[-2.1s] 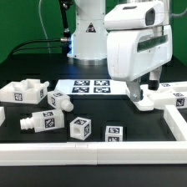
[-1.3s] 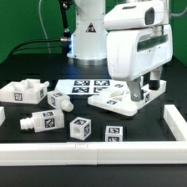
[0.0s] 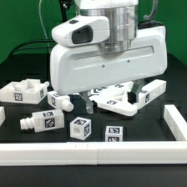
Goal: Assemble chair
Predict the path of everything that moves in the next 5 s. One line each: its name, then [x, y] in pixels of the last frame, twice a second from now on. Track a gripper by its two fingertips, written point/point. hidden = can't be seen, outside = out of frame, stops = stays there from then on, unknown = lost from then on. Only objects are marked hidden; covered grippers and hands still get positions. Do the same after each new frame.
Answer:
white cube nut: [114, 135] [114, 135] [114, 135] [113, 130] [110, 104] [104, 94] [89, 87] [78, 80] [75, 82] [75, 88] [76, 91]
gripper: [96, 112]/[129, 103] [96, 116]/[130, 108] [98, 145]/[133, 138] [104, 145]/[127, 140] [109, 117]/[124, 115] [101, 102]/[115, 99] [72, 86]/[85, 85] [71, 85]/[84, 84] [68, 84]/[80, 84] [67, 93]/[78, 94] [68, 95]/[80, 96]

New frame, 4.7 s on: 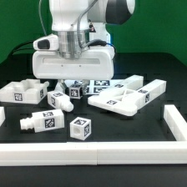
white cube nut: [81, 129] [81, 129] [81, 129] [81, 129] [81, 129] [81, 129] [81, 129] [84, 129] [88, 119] [83, 76] [80, 76]
gripper: [68, 95]/[79, 95] [63, 95]/[86, 96] [62, 82]/[88, 82] [61, 89]/[91, 87] [58, 95]/[90, 93] [61, 108]/[94, 106] [67, 124]/[101, 124] [75, 130]/[107, 130] [82, 129]/[97, 129] [78, 75]/[91, 73] [77, 79]/[90, 77]

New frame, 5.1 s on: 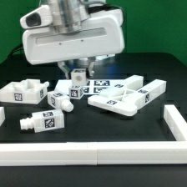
white cube nut: [79, 77] [68, 79] [59, 79] [57, 85] [56, 88] stops
white chair seat: [23, 91] [23, 91] [23, 92] [22, 92] [21, 93] [20, 93] [20, 93] [20, 93] [20, 93] [20, 93] [18, 90]
gripper: [72, 79]/[84, 77] [62, 80]/[74, 79] [52, 79]/[62, 78] [52, 90]/[62, 89] [51, 90]/[61, 89] [37, 77]/[61, 74] [33, 77]/[58, 73] [3, 76]/[26, 74] outside/[13, 82] outside/[13, 90] [1, 91]/[4, 91]

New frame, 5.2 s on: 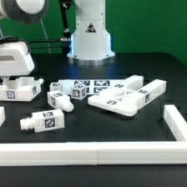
white chair seat: [18, 89] [21, 66] [46, 81] [71, 95] [89, 107] [101, 115] [121, 130] [140, 133] [149, 133] [151, 133] [151, 133]
gripper: outside/[1, 88] [3, 69]/[4, 68] [7, 86]/[9, 86] [22, 87]/[23, 87] [61, 108]/[63, 108] [76, 113]/[78, 113] [93, 132]/[94, 132] [112, 133]/[114, 133] [121, 132]/[122, 132] [114, 132]/[127, 132] [103, 123]/[139, 125]

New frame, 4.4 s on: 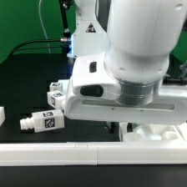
gripper: [118, 132]/[124, 132] [106, 128]/[141, 130] [91, 111]/[126, 113] [75, 105]/[109, 110] [70, 103]/[103, 108] [55, 103]/[85, 110] [38, 106]/[61, 116] [33, 119]/[56, 129] [32, 121]/[41, 126] [38, 121]/[37, 128] [44, 115]/[35, 121]

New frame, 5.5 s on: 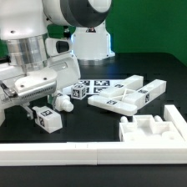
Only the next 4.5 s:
gripper: [47, 113]/[35, 118] [51, 108]/[32, 118] [48, 102]/[36, 116] [41, 100]/[52, 113] [33, 102]/[59, 108] [37, 112]/[73, 109] [35, 116]/[68, 107] [37, 113]/[69, 105] [39, 105]/[70, 99] [31, 110]/[62, 103]

